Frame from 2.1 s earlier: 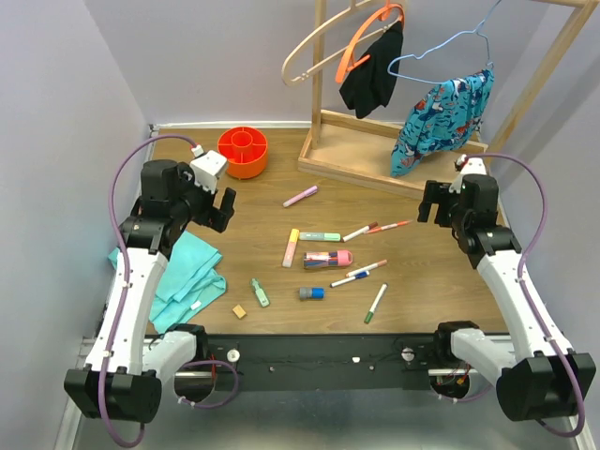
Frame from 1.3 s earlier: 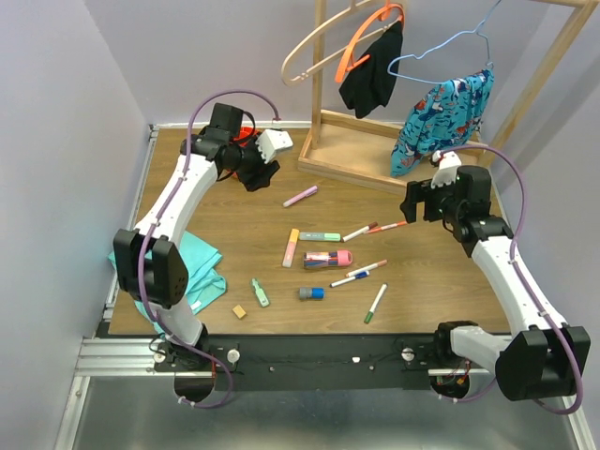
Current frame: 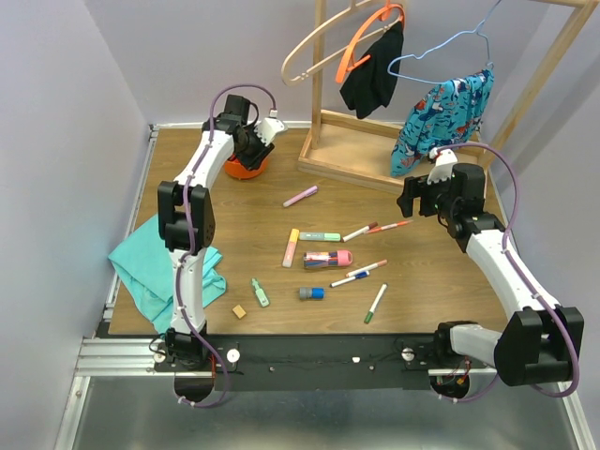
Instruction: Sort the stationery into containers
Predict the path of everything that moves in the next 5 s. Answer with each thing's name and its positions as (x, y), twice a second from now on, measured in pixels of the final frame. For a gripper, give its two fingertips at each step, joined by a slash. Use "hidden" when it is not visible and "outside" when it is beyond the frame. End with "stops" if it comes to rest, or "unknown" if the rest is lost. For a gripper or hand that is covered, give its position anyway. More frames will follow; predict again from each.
orange round divided organizer: (244, 153) (243, 154) (248, 182) (262, 205) stops
robot's left gripper: (252, 160)/(257, 167) (255, 166)/(255, 167) (259, 191)/(259, 191) (277, 224)/(277, 224) (270, 203)/(276, 216) (320, 248)/(321, 266) (336, 240)/(338, 258) (336, 251)/(339, 268) stops
robot's right gripper: (398, 200)/(425, 193) (399, 200)/(425, 193) (401, 197)/(428, 190) (402, 208)/(428, 201) (404, 211)/(431, 204) (415, 212)/(445, 209) (421, 209)/(452, 210) stops

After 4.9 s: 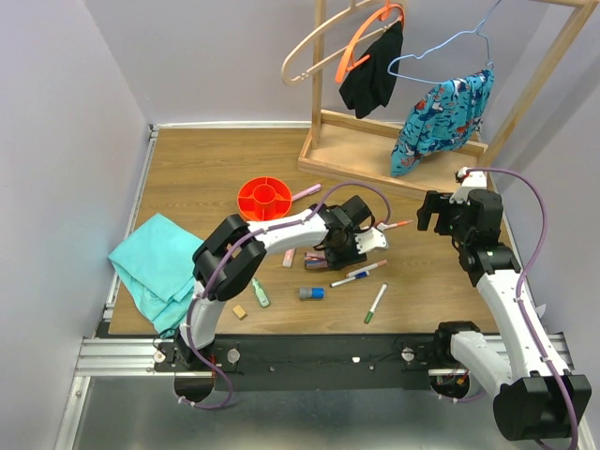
pink-capped clear pen tube: (328, 259) (321, 226) (305, 204) (283, 189) (267, 181) (267, 189) (263, 201) stops
robot's left gripper: (336, 255)/(339, 269) (336, 244)/(339, 258) (295, 181)/(305, 193) (271, 159)/(284, 168) (267, 164)/(279, 171) (267, 166)/(279, 174) (263, 166)/(279, 178) (308, 163)/(316, 185) (331, 221)/(330, 239) (328, 224)/(329, 239) (331, 231)/(332, 243)
robot's right gripper: (420, 210)/(451, 211) (421, 209)/(451, 210) (421, 199)/(451, 198) (434, 196)/(464, 195) (437, 193)/(467, 192) (433, 203)/(463, 202) stops

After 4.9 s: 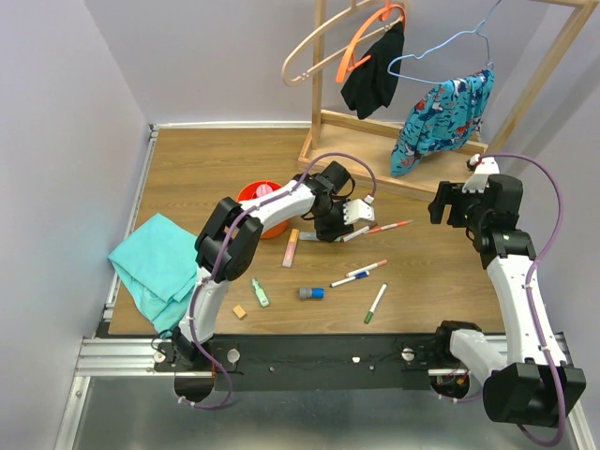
green highlighter: (320, 236) (320, 238) (317, 217) (294, 176) (291, 174) (289, 181) (283, 194) (280, 201) stops
robot's left gripper: (331, 229)/(332, 242) (330, 237)/(331, 243) (338, 209)/(339, 215) (290, 159)/(294, 164) (295, 162)/(299, 166) (294, 170)/(298, 173) (290, 175)/(296, 181) (295, 151)/(303, 161) (321, 168)/(327, 180) (313, 183)/(319, 195) (305, 187)/(312, 198)

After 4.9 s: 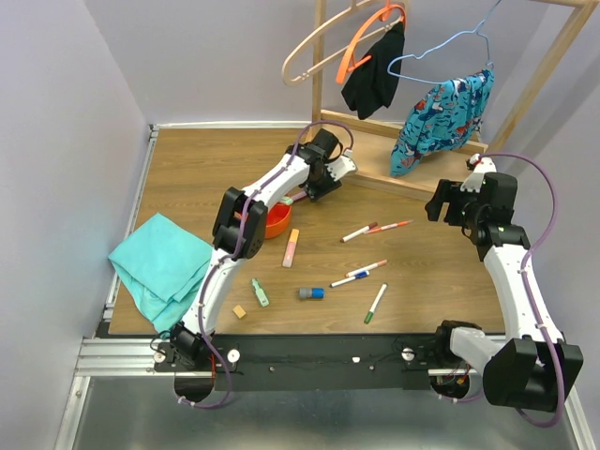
purple highlighter: (304, 193) (304, 193) (316, 203) (312, 194) (298, 184) (290, 184) (290, 186) (287, 188) (283, 170) stops
robot's left gripper: (307, 188)/(313, 199) (306, 191)/(309, 197) (319, 202)/(321, 206) (324, 181)/(326, 186) (303, 180)/(305, 184) (294, 179)/(296, 182) (294, 181)/(295, 184) (291, 184)/(293, 188) (289, 165)/(290, 169) (291, 161)/(291, 164) (281, 162)/(281, 164)
robot's right gripper: (427, 206)/(454, 208) (427, 206)/(452, 209) (429, 207)/(454, 210) (431, 205)/(457, 207) (434, 198)/(461, 199) (434, 199)/(460, 199) (433, 200)/(459, 200) (435, 198)/(462, 198) (434, 199)/(461, 199) (436, 193)/(462, 192) (436, 190)/(463, 188)

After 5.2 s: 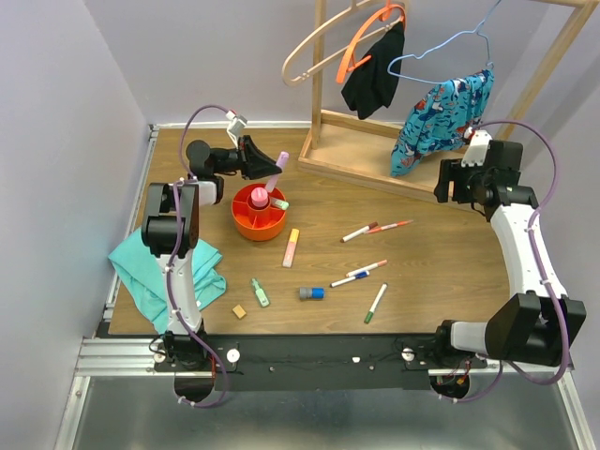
purple highlighter: (277, 172) (277, 174) (277, 178) (277, 178) (275, 181) (276, 190) (277, 198) stops
robot's left gripper: (280, 165)/(281, 167) (281, 167)/(281, 168) (281, 170)/(281, 172) (281, 171)/(281, 172) (277, 171)/(277, 173) (277, 169)/(277, 172) (275, 152)/(275, 157) (269, 131)/(270, 142) (241, 86)/(268, 94) (171, 181)/(198, 178) (162, 210)/(190, 204)
robot's right gripper: (435, 191)/(461, 189) (435, 191)/(461, 189) (435, 192)/(461, 190) (435, 192)/(461, 190) (435, 192)/(461, 190) (434, 193)/(460, 191) (432, 192)/(457, 189) (392, 191)/(414, 181) (344, 196)/(368, 189) (302, 219)/(321, 218) (289, 230)/(308, 229)

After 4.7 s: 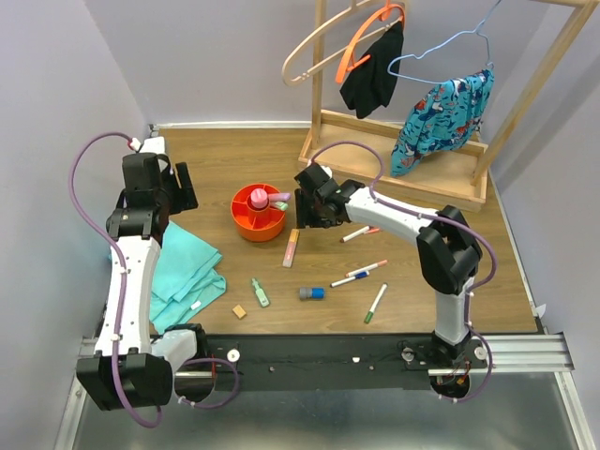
orange highlighter with yellow cap: (291, 247) (292, 247) (294, 247) (298, 238) (290, 205) (272, 176) (269, 175) (270, 180) (271, 185) (271, 190) (270, 195)
robot's left gripper: (162, 199)/(191, 194) (162, 212)/(190, 206) (164, 217)/(191, 210) (167, 217)/(194, 211) (183, 212)/(208, 209) (195, 205)/(218, 203) (204, 202)/(225, 199) (204, 202)/(225, 199) (206, 205)/(227, 202) stops
robot's right gripper: (298, 226)/(317, 225) (286, 232)/(304, 231) (288, 238)/(301, 238) (302, 238)/(309, 237) (285, 196)/(291, 193) (260, 163)/(266, 159) (267, 162)/(273, 159) (264, 170)/(269, 167) (266, 176)/(271, 173) (267, 175)/(277, 169) (276, 170)/(286, 164)

